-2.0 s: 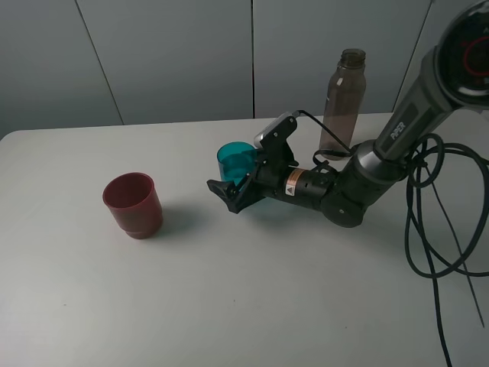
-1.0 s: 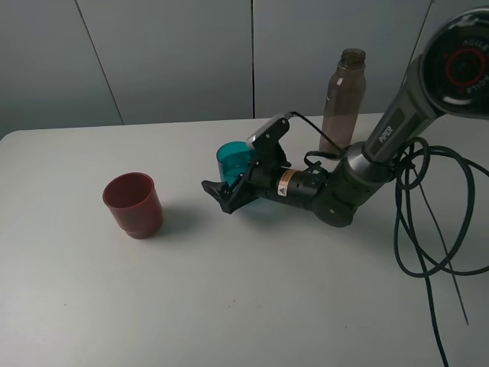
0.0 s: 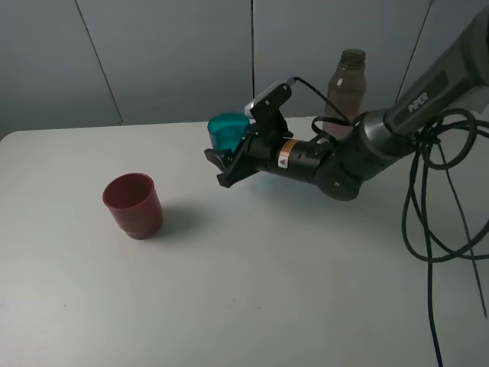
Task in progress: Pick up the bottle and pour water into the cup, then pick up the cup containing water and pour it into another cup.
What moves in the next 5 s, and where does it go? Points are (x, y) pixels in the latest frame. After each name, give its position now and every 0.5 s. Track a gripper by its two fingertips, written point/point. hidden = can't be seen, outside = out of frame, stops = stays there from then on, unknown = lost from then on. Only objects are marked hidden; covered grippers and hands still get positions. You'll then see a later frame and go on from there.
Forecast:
teal translucent cup: (231, 142) (216, 119) (190, 93) (168, 107) (151, 116) (143, 119) (138, 120) (131, 118) (129, 117) (130, 114) (129, 111)
black robot gripper: (206, 152)/(233, 135) (190, 131)/(218, 114) (162, 106)/(193, 90) (141, 119)/(171, 102) (127, 131)/(155, 110) (125, 138)/(147, 108) (125, 141)/(140, 103) (128, 140)/(132, 96) (131, 139)/(126, 93) (134, 137)/(120, 90) (137, 134)/(113, 85)

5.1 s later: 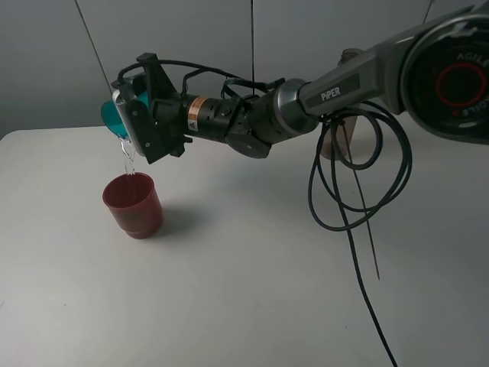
teal translucent cup: (128, 111) (126, 109) (123, 111) (142, 105) (165, 97) (196, 108) (231, 133) (266, 159) (275, 161) (275, 168) (276, 169)
black robot gripper: (138, 134)/(112, 84) (140, 131)/(107, 82) (141, 127)/(100, 88) (145, 120)/(128, 88) (150, 114)/(164, 88) (173, 124)/(200, 102) (208, 145)/(237, 125) (244, 167)/(273, 148) (250, 166)/(280, 149) (249, 173)/(281, 155) (254, 180)/(295, 153)

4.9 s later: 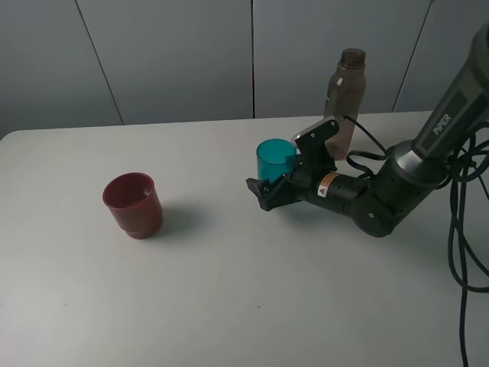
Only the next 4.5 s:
black robot gripper: (247, 181)/(286, 155) (277, 174)/(322, 147) outside outside outside outside outside outside outside outside

